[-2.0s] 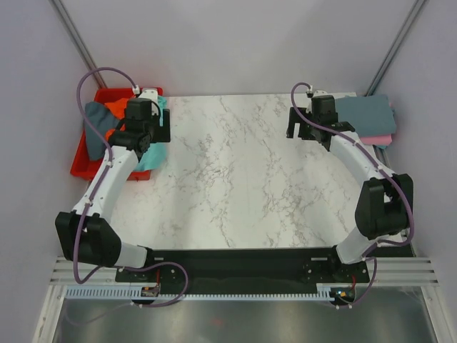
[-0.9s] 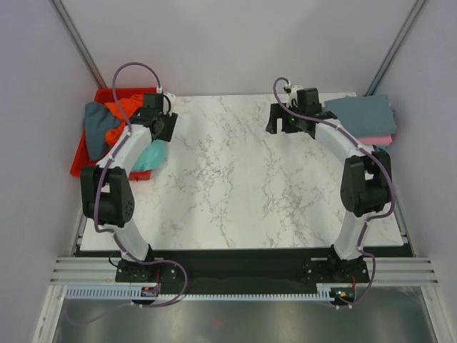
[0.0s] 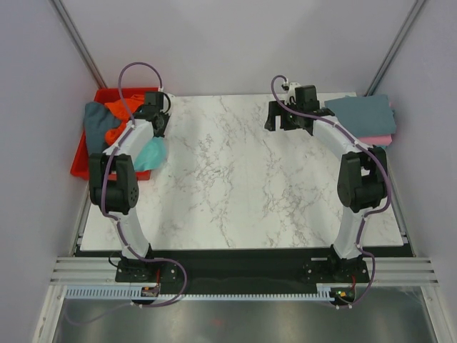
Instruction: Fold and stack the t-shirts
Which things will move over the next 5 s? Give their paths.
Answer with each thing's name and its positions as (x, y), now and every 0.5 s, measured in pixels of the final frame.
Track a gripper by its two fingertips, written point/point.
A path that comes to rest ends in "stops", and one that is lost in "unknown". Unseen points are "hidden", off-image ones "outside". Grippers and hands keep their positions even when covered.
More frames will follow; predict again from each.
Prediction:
robot's left gripper: (155, 132)/(155, 132) (174, 112)/(174, 112) (229, 76)/(229, 76) (240, 113)/(241, 114) (159, 126)/(177, 134) (146, 137)/(161, 143) (151, 137)/(154, 138) (153, 132)/(163, 135) (156, 131)/(161, 133) (160, 133)/(160, 133) (168, 130)/(168, 130)
robot's right gripper: (266, 127)/(285, 125) (267, 109)/(287, 105) (270, 102)/(290, 99) (279, 106)/(300, 104) (277, 109)/(298, 107) (277, 109)/(297, 107) (276, 111)/(296, 109) stops

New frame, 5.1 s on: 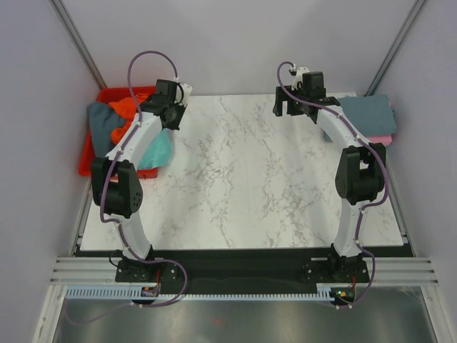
teal t-shirt: (151, 142) (151, 142) (151, 142) (151, 142) (151, 142) (151, 142) (150, 141) (150, 139) (156, 130) (222, 100) (266, 164)
robot's left gripper: (174, 125)/(174, 125) (217, 70)/(220, 72) (160, 111)/(172, 115) (166, 113)/(176, 117) (155, 112)/(165, 116) (154, 113)/(161, 116) (151, 111)/(161, 114) (146, 117)/(153, 119) (155, 109)/(155, 109) (213, 68)/(214, 69) (175, 126)/(187, 129)

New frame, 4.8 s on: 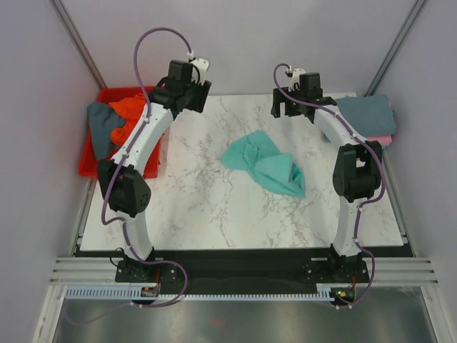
teal t-shirt: (266, 164) (266, 164) (266, 164) (266, 164) (266, 164) (260, 122) (276, 113) (274, 141) (273, 137) (288, 136) (296, 136)
robot's left gripper: (187, 98)/(202, 103) (161, 141)/(172, 143) (167, 124)/(179, 126) (194, 127)/(206, 132) (180, 128)/(193, 132) (168, 130)/(182, 132) (167, 125)/(180, 126) (170, 126)/(182, 127) (176, 134)/(187, 136) (177, 146)/(187, 147) (171, 159)/(182, 160)
robot's right gripper: (272, 112)/(292, 109) (273, 113)/(292, 109) (268, 138)/(284, 134) (252, 152)/(266, 145) (247, 154)/(254, 150) (253, 99)/(253, 99) (292, 37)/(292, 37) (273, 83)/(273, 83) (301, 90)/(301, 90) (295, 92)/(314, 85) (255, 127)/(268, 118)

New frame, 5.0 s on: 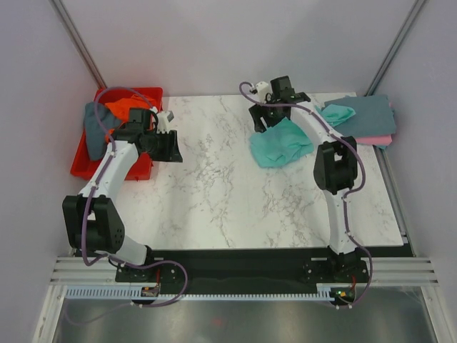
teal t-shirt: (296, 136) (296, 136) (296, 136) (296, 136) (296, 135) (286, 115) (284, 109) (288, 108) (289, 108) (290, 107) (293, 104)
robot's left gripper: (171, 159)/(181, 160) (169, 164)/(179, 164) (173, 157)/(182, 157) (171, 157)/(181, 156) (172, 156)/(181, 155) (201, 148)/(209, 148) (246, 151)/(256, 157) (254, 150)/(264, 158) (259, 150)/(269, 159) (267, 143)/(278, 151) (262, 152)/(262, 152)
robot's right gripper: (255, 130)/(267, 122) (239, 148)/(248, 138) (245, 144)/(255, 134) (249, 147)/(255, 140) (252, 131)/(252, 131) (269, 50)/(269, 50) (281, 35)/(281, 35) (282, 33)/(282, 33) (290, 28)/(290, 28) (293, 24)/(293, 24) (299, 22)/(299, 22)

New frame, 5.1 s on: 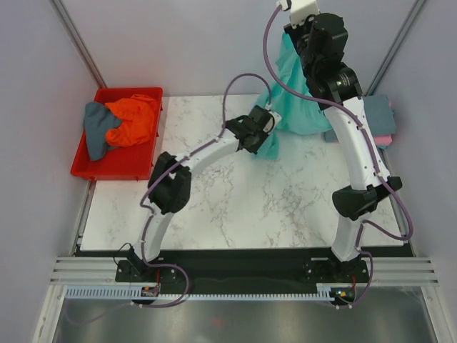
teal t-shirt: (293, 104) (244, 131) (243, 174) (246, 172) (246, 172) (246, 172) (246, 172) (246, 172) (246, 172) (247, 168) (245, 141)
robot's left gripper: (253, 146)/(253, 146) (225, 111)/(225, 111) (214, 158)/(214, 158) (209, 146)/(216, 151) (192, 144)/(198, 145) (197, 156)/(202, 157) (198, 160)/(203, 161) (199, 157)/(203, 158) (203, 157)/(203, 157) (199, 148)/(199, 148) (180, 107)/(180, 107)
robot's right gripper: (306, 22)/(306, 22) (312, 69)/(312, 69) (278, 125)/(278, 125) (288, 125)/(288, 125) (286, 122)/(286, 122) (288, 122)/(288, 122) (288, 122)/(288, 122) (289, 122)/(289, 122) (289, 121)/(289, 121) (298, 111)/(298, 111) (327, 75)/(327, 75)

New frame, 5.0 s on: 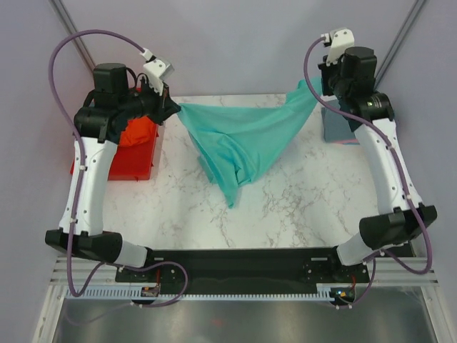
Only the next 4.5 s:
teal t-shirt: (245, 138) (253, 153) (246, 164) stops
robot's left gripper: (180, 107)/(180, 107) (190, 111)/(190, 111) (202, 121)/(202, 121) (204, 122)/(204, 122) (203, 124)/(203, 124) (202, 125)/(202, 125) (202, 131)/(202, 131) (203, 132)/(203, 132) stops
robot's right gripper: (327, 75)/(327, 75) (317, 93)/(317, 93) (272, 152)/(272, 152) (250, 159)/(264, 160) (269, 119)/(277, 116) (277, 149)/(282, 145) (275, 158)/(279, 155) (271, 149)/(275, 147) (269, 150)/(273, 148) (271, 148)/(271, 148)

